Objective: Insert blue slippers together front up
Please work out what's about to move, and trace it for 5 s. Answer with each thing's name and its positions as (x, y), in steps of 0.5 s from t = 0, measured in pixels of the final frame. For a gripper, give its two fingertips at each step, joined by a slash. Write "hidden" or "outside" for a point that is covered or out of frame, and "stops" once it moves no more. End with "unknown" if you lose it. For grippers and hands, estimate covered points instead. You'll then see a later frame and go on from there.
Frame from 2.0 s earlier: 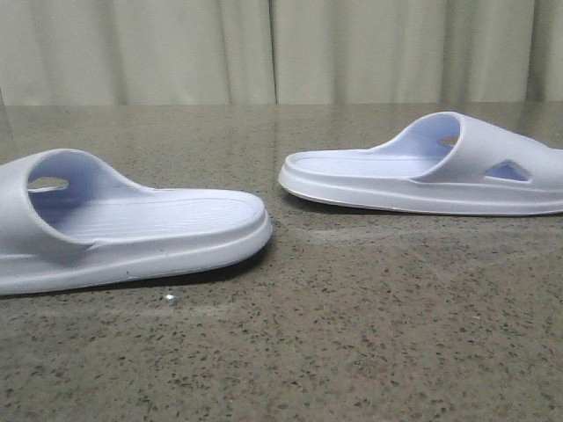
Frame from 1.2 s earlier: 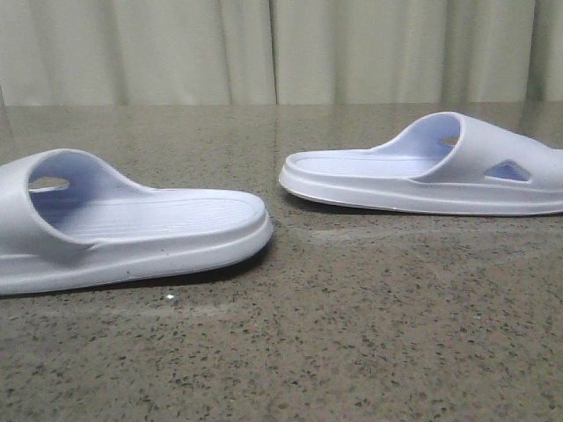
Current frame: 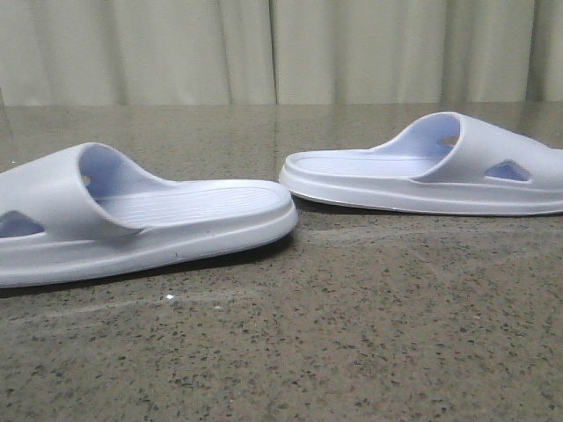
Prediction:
pale blue slipper: (123, 218) (143, 186) (169, 104) (173, 7) (164, 2) stops

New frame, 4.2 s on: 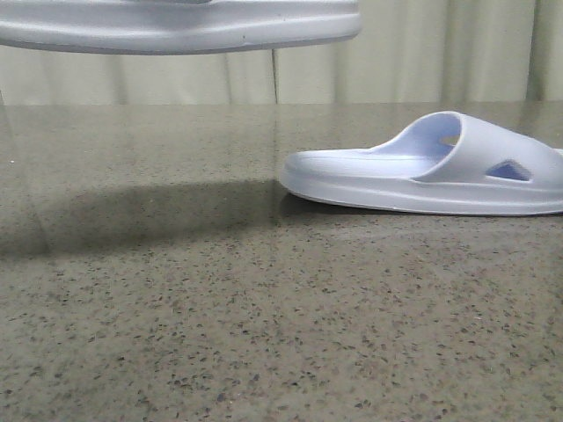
pale blue slipper: (164, 5) (164, 5) (164, 5) (164, 5) (164, 5) (164, 5) (169, 12) (178, 23) (183, 30) hidden hidden
pale blue slipper: (433, 171) (433, 171) (433, 171) (430, 170) (426, 170) (441, 143) hidden hidden hidden hidden hidden
right gripper: outside outside outside outside (540, 59)/(537, 154) (553, 21)/(552, 123) outside outside outside outside outside

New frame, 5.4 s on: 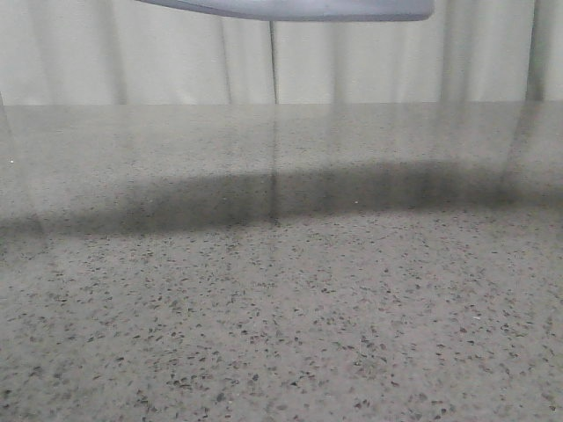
pale blue slipper: (268, 0) (238, 7) (216, 16) (217, 18) (219, 20) (211, 34) (199, 76) (232, 148) (234, 156) (234, 188) (234, 188)
pale blue slipper: hidden hidden (361, 0) (370, 1) (380, 1) (380, 16) (373, 61) (396, 119) (398, 139) (380, 136) (380, 136)
left gripper: outside outside outside outside outside outside (66, 14)/(56, 33) (110, 86)/(97, 111) (117, 76)/(92, 126) (107, 85)/(65, 171) (78, 17)/(25, 72)

